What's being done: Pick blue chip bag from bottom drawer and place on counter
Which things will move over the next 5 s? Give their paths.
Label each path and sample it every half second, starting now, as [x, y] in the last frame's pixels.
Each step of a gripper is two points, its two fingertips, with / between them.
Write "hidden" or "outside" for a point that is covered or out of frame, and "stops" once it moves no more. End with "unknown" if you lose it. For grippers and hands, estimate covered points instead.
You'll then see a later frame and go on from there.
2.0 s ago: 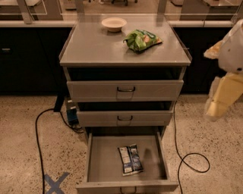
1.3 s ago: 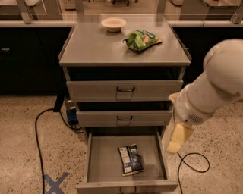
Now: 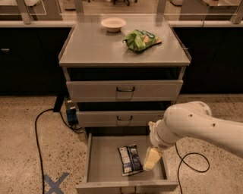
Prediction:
robot gripper with yellow fingers: [146, 169]/[150, 124] [136, 170]/[143, 131] [130, 171]/[140, 137] [126, 171]/[137, 141] [122, 171]/[134, 143] [115, 170]/[131, 144] [111, 170]/[131, 146] [111, 171]/[131, 147] [110, 173]/[130, 149] [110, 172]/[130, 149] [110, 169]/[130, 148]

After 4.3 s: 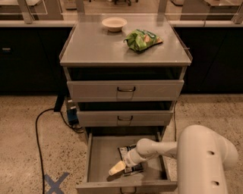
blue chip bag: [131, 160] [131, 160] [131, 160] [131, 160] [131, 160] [130, 160] [130, 160] [128, 161] [127, 162] [125, 163] [122, 164]
robot gripper with yellow fingers: [110, 174]/[130, 149] [110, 169]/[130, 148] [111, 167]/[130, 147] [112, 167]/[131, 147] [115, 165]/[132, 147] [116, 166]/[132, 147] [116, 166]/[131, 147] [114, 169]/[129, 150] [118, 167]/[127, 153] [119, 167]/[126, 155] [119, 166]/[124, 157]

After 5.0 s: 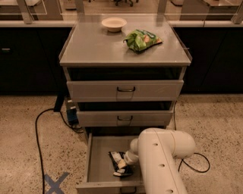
blue chip bag: [122, 164] [122, 164] [123, 163] [119, 158] [115, 153] [112, 146] [109, 135] [105, 114] [105, 99] [104, 84] [101, 71]
robot gripper with yellow fingers: [119, 166]/[124, 157] [119, 166]/[125, 157] [120, 166]/[125, 157] [117, 162]/[123, 153] [115, 157]/[120, 149] [112, 151]/[118, 143] [110, 140]/[116, 131] [107, 119]/[113, 110] [107, 105]/[113, 95] [107, 90]/[113, 81] [104, 78]/[110, 67]

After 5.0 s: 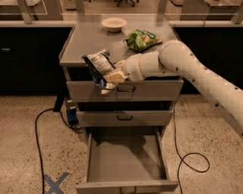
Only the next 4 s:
blue chip bag: [101, 71] [96, 49] [92, 36] [89, 32] [89, 36] [92, 38] [95, 40] stops
robot gripper with yellow fingers: [104, 78]/[110, 67] [99, 57]/[107, 45] [94, 44]/[102, 32] [90, 39]/[99, 27] [90, 42]/[98, 31] [92, 44]/[100, 33] [95, 46]/[103, 36] [95, 47]/[103, 34] [93, 50]/[104, 29]

